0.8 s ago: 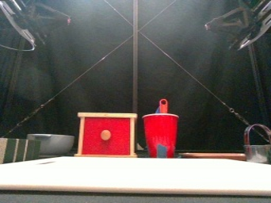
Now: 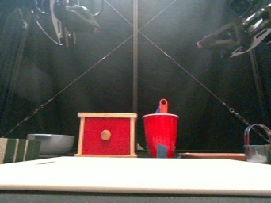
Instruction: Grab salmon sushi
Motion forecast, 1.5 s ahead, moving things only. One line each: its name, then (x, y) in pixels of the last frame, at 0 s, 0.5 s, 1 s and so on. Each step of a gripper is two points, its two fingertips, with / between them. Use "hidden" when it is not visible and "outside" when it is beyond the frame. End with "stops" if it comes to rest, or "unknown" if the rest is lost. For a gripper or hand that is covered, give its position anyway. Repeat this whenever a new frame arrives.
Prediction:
robot's left gripper: (97, 30)/(98, 28) (47, 80)/(52, 79) outside/(2, 98) outside
robot's right gripper: (205, 39)/(205, 39) (205, 50)/(205, 50) (206, 61)/(206, 61) (207, 69)/(207, 69)

